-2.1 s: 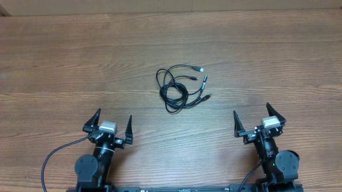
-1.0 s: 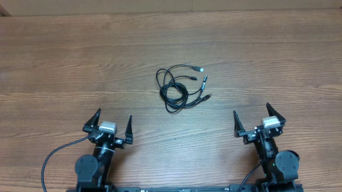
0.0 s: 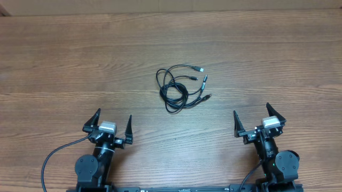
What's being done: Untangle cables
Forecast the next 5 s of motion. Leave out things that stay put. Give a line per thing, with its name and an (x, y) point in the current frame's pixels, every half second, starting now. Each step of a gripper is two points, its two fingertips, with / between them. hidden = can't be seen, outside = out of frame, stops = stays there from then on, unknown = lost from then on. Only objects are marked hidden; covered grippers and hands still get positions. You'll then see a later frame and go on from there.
robot's left gripper: (101, 110)/(129, 115) (106, 112)/(131, 115) (104, 114)/(130, 118) (103, 102)/(130, 103) (123, 105)/(146, 103) (114, 113)/(140, 108) (84, 123)/(117, 117) (87, 115)/(119, 109) (126, 97)/(157, 99) (139, 94)/(166, 96) (154, 100)/(177, 97)

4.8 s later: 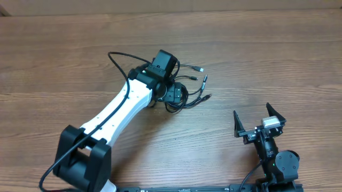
tangled black cables: (177, 90) (177, 90) (177, 90) (177, 90) (177, 90) (177, 90) (178, 91) (177, 95) (178, 101) (177, 105) (177, 107)
robot's left gripper: (150, 94)/(175, 95) (158, 103)/(175, 97) (158, 103)/(173, 97) (157, 102)/(172, 96) (156, 101)/(171, 95) (156, 101)/(172, 94) (155, 104)/(170, 98) (159, 104)/(165, 102) (162, 103)/(162, 103) (159, 97)/(159, 97) (162, 99)/(162, 99)

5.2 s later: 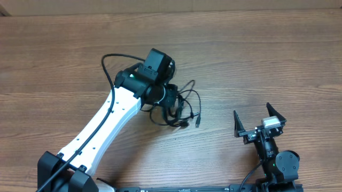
tangled black cables: (177, 107) (187, 105) (198, 98) (207, 104) (214, 110) (212, 109) (211, 107) (214, 108) (218, 110) (219, 110) (216, 109)
robot's left gripper: (170, 98)/(170, 98) (182, 96)/(183, 96) (194, 89)/(194, 89) (202, 95)/(202, 95) (216, 101)/(216, 101) (218, 99)/(218, 99) (214, 95)/(214, 95) (173, 98)/(173, 98) (140, 83)/(141, 83) (165, 93)/(175, 93) (194, 98)/(207, 102)
robot's right gripper: (236, 111)/(266, 104) (234, 114)/(258, 110) (231, 120)/(252, 119) (225, 104)/(246, 108) (222, 97)/(230, 109) (221, 97)/(223, 111) (227, 100)/(227, 101) (248, 120)/(248, 120) (265, 119)/(265, 119) (233, 95)/(233, 95) (231, 97)/(231, 97)

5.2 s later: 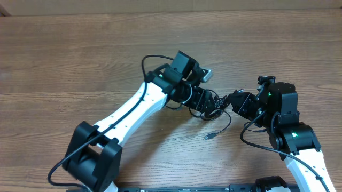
tangled black cables: (215, 108) (213, 109) (208, 104) (206, 88) (217, 88) (221, 88) (221, 87) (219, 88) stops
robot's left gripper: (201, 101)/(214, 106) (213, 104)/(216, 105) (203, 108)/(203, 108) (203, 80)/(203, 80) (214, 81)/(214, 81) (216, 80)/(216, 80) (216, 79)/(216, 79) (202, 88)/(214, 89) (209, 89)/(219, 91) (203, 91)/(214, 93) (197, 90)/(206, 92)
robot's right gripper: (231, 97)/(231, 97) (231, 100)/(231, 100) (231, 105)/(244, 113) (228, 99)/(241, 108) (221, 96)/(232, 102) (218, 90)/(224, 93) (221, 95)/(221, 95) stops

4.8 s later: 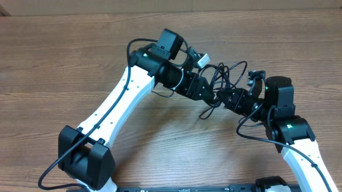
robot's left gripper: (202, 92)/(212, 95) (198, 91)/(207, 93) (195, 90)/(206, 93) (201, 79)/(213, 82) (199, 85)/(210, 87) (189, 84)/(198, 86) (190, 84)/(197, 85) (197, 84)/(205, 87) (180, 70)/(188, 72) (187, 75)/(195, 77) (184, 65)/(194, 68)

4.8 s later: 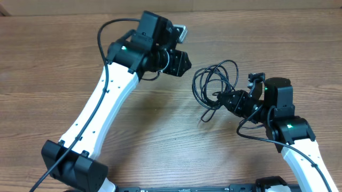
tangled black cables: (214, 87) (213, 87) (213, 87) (213, 87) (213, 87) (214, 87) (216, 88) (210, 91) (193, 91) (203, 96) (214, 101)
robot's left gripper: (181, 63)/(191, 66) (188, 75)/(198, 77) (186, 84)/(195, 86) (192, 85)/(199, 86) (196, 85)/(203, 86) (199, 85)/(205, 87) (205, 92)/(211, 94) (201, 90)/(201, 90) (182, 91)/(182, 92) (199, 98)/(199, 98) (211, 101)/(212, 101)
robot's right gripper: (220, 97)/(220, 97) (220, 97)/(220, 97) (220, 97)/(220, 97) (220, 97)/(220, 97) (220, 97)/(220, 97) (220, 97)/(220, 97) (220, 97)/(220, 97) (218, 98)/(225, 102) (216, 99)/(222, 102) (213, 92)/(217, 95) (213, 93)/(217, 96)

